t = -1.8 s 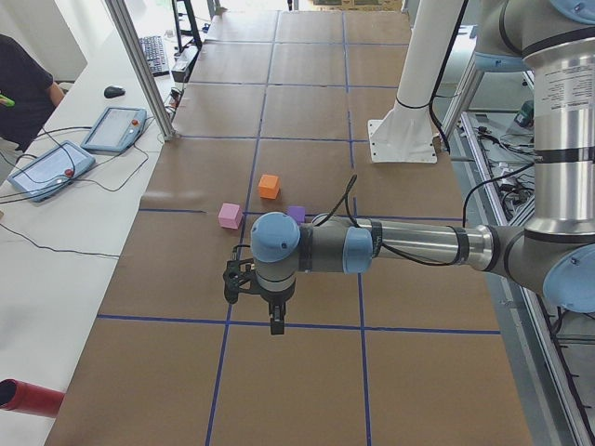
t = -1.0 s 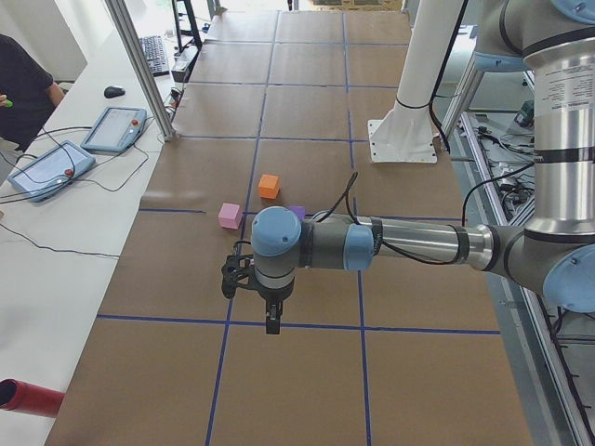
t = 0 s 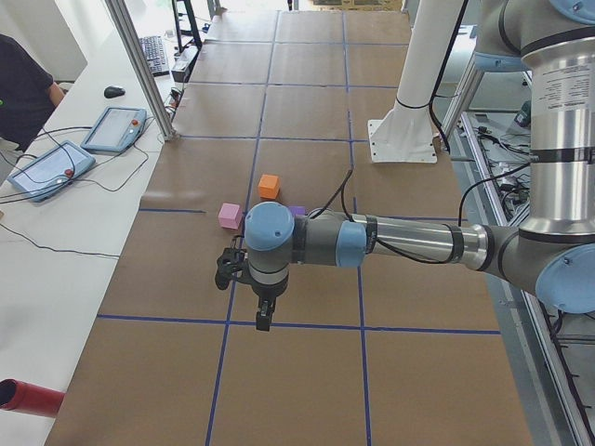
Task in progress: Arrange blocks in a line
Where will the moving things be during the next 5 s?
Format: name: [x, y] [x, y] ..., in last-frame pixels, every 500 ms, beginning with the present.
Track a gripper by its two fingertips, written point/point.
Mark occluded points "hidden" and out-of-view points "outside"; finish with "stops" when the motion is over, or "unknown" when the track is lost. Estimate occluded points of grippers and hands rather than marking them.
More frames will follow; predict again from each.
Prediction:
robot's left gripper: [266, 325]/[273, 290] [246, 293]/[255, 263] [235, 240]/[248, 217] [249, 198]/[259, 178] [260, 187]/[270, 168] [263, 184]/[272, 166] [262, 189]/[271, 171] [264, 190]/[272, 172] [265, 192]/[272, 174] [266, 194]/[273, 177] [268, 196]/[274, 179]

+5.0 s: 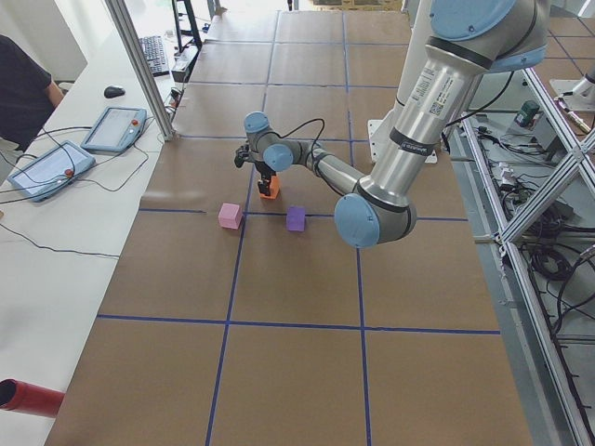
orange block: [269, 187] [265, 182] [263, 189] [262, 203] [261, 213] [260, 215] stops
robot's left gripper: [268, 196]/[274, 180] [269, 194]/[273, 182] [257, 184]/[261, 172] [260, 211]/[265, 199] [261, 222]/[265, 210] [259, 224]/[263, 212] [259, 226]/[263, 214] stops

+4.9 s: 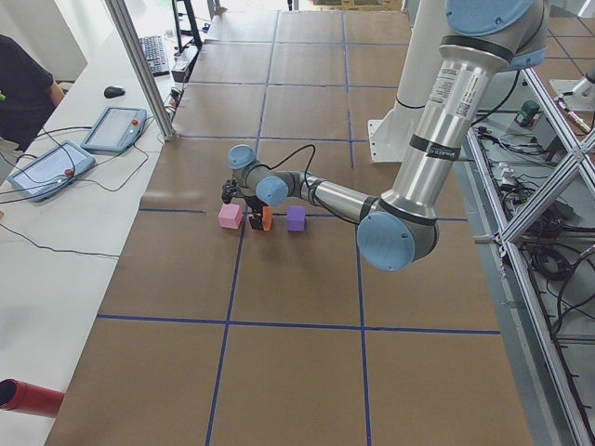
robot's left gripper: [261, 229]/[266, 210] [258, 225]/[263, 205] [254, 216]/[259, 196] [249, 216]/[253, 195] [248, 242]/[249, 218] [256, 277]/[259, 249] [251, 313]/[259, 281] [260, 334]/[263, 299] [259, 338]/[259, 302] [257, 337]/[258, 301] [255, 335]/[257, 299]

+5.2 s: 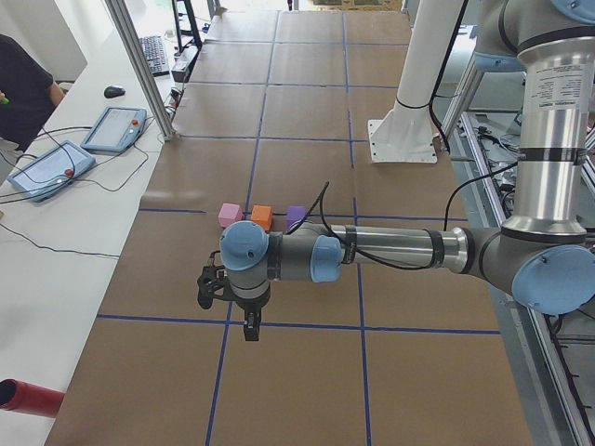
robot's left gripper: [255, 333]/[258, 298] [255, 332]/[258, 296] [256, 331]/[259, 296] [256, 331]/[259, 296] [256, 331]/[259, 296] [256, 330]/[259, 295] [255, 330]/[258, 295] [255, 329]/[258, 294] [254, 326]/[258, 291] [254, 321]/[257, 286] [255, 319]/[258, 284]

